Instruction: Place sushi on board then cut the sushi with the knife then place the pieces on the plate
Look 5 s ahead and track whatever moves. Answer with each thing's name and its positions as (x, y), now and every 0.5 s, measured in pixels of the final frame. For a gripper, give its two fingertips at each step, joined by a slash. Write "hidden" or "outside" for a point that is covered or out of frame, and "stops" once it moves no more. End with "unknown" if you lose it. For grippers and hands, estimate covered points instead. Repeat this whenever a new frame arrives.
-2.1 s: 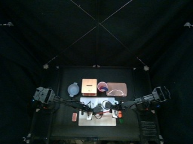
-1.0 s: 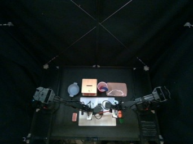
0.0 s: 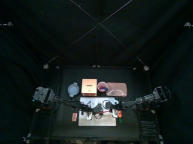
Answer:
left gripper: (97, 113)/(97, 114) (97, 113)/(97, 114) (97, 113)/(97, 114) (97, 113)/(97, 114) (97, 114)/(97, 115) (97, 114)/(97, 116) (96, 113)/(96, 117) (96, 112)/(95, 119) (95, 112)/(94, 118) (93, 112)/(92, 117) (92, 112)/(91, 114)

